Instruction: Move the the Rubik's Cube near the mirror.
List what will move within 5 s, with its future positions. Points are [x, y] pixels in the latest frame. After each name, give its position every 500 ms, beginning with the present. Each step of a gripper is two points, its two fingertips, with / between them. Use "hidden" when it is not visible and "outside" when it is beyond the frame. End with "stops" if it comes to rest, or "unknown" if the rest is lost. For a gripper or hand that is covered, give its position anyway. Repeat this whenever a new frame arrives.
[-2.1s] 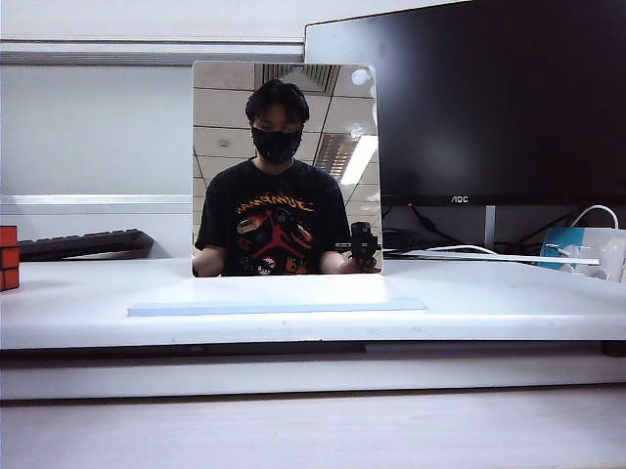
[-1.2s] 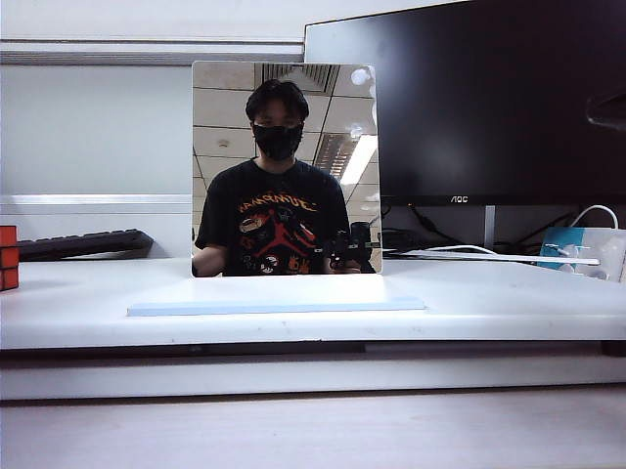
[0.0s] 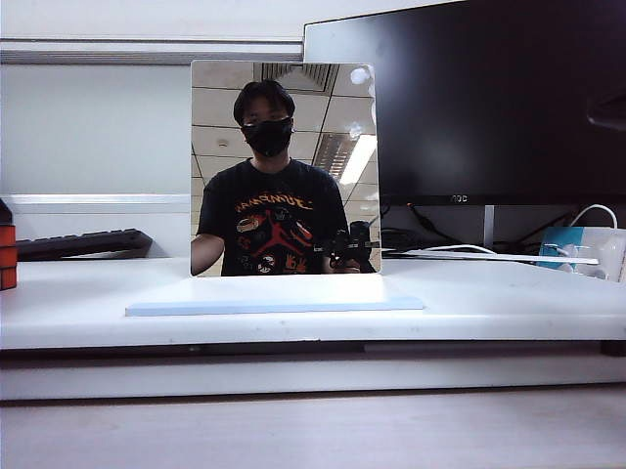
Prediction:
Rubik's Cube: [2, 259] [32, 242] [115, 203] [223, 196] [245, 235] [269, 250] [273, 258] stops
robot's left gripper: outside/[29, 223] outside/[20, 260] [129, 228]/[165, 197] [270, 217]/[328, 198] [231, 260]/[291, 241] [248, 274]/[318, 248] [223, 192]/[316, 181] outside outside outside outside
robot's right gripper: [589, 104]/[589, 104] [591, 105]/[591, 105] [591, 106]/[591, 106] [592, 107]/[592, 107] [595, 106]/[595, 106] [595, 103]/[595, 103] [595, 102]/[595, 102] [598, 130]/[598, 130] [607, 135]/[607, 135] stops

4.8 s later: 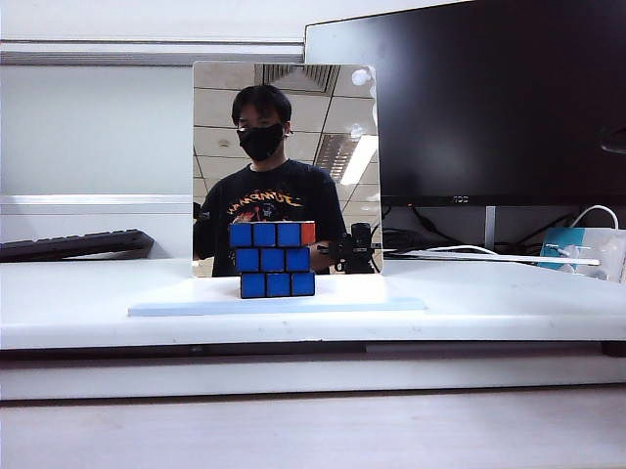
robot's right gripper: [603, 133]/[603, 133] [603, 133]/[603, 133] [603, 133]/[603, 133] [603, 133]/[603, 133] [603, 133]/[603, 133] [603, 133]/[603, 133] [603, 133]/[603, 133] [603, 133]/[603, 133] outside outside outside

